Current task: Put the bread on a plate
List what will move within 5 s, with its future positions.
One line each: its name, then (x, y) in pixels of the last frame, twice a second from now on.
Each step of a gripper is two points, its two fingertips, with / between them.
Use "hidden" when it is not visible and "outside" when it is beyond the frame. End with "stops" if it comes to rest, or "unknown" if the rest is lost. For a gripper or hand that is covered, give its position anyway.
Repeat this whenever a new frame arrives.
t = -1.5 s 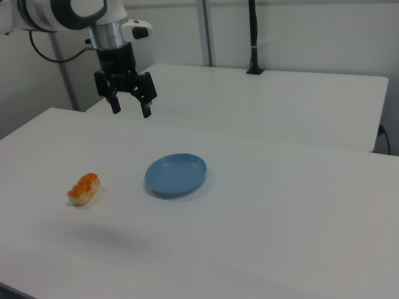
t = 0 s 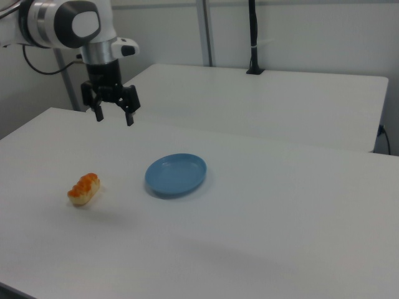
orange-topped bread roll: (84, 189) (84, 189) (84, 189) (99, 179) (116, 167) (134, 155) (169, 158) (177, 163) (177, 167) stops
gripper: (135, 124)/(107, 121) (107, 146)/(81, 144) (102, 178)/(77, 177) (100, 192)/(76, 192) (95, 190)/(86, 190) (142, 160)/(130, 161) (183, 162)/(171, 162) (190, 170)/(175, 170) (189, 166)/(166, 166) (171, 134)/(146, 131) (143, 120)/(116, 115)

